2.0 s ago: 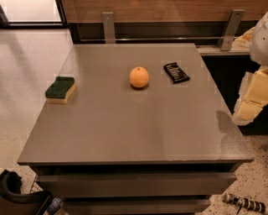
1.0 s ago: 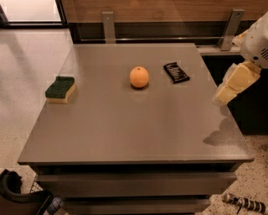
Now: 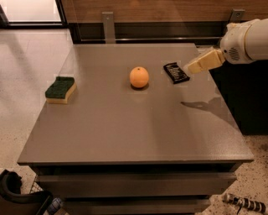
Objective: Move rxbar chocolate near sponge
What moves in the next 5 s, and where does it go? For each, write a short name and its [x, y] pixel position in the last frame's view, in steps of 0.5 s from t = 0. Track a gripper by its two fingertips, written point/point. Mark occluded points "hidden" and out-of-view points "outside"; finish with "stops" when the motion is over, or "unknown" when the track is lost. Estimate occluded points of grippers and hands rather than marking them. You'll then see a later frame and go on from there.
white gripper with yellow fingers: [186, 70]/[229, 26] [182, 72]/[224, 32] [170, 81]/[210, 47] [167, 81]/[206, 53] [163, 81]/[202, 60] [160, 81]/[198, 65] [159, 81]/[196, 66] [162, 78]/[194, 66] [168, 74]/[188, 66] [173, 71]/[184, 67] [173, 71]/[184, 67]

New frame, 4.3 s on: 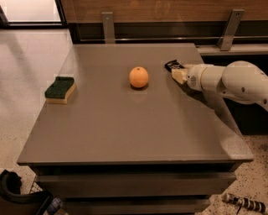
black rxbar chocolate bar: [178, 70] [178, 70] [178, 70] [177, 69] [177, 65] [176, 62] [176, 47] [176, 26] [167, 23] [147, 47] [120, 76]
white gripper with yellow fingers: [173, 71]/[184, 67] [173, 71]/[184, 67] [173, 71]/[184, 67] [172, 70]/[184, 66] [172, 67]/[184, 62] [171, 64]/[184, 58] [171, 49]/[184, 42] [172, 28]/[185, 19] [163, 26]/[178, 16] [143, 51]/[157, 39] [118, 80]/[128, 68]

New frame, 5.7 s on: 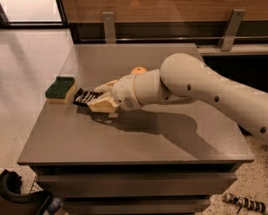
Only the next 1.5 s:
black rxbar chocolate bar: [90, 100] [82, 101] [81, 102] [82, 108]
white gripper with yellow fingers: [88, 105]/[95, 90] [80, 106]/[87, 92] [79, 106]/[86, 92] [76, 113]/[86, 92]

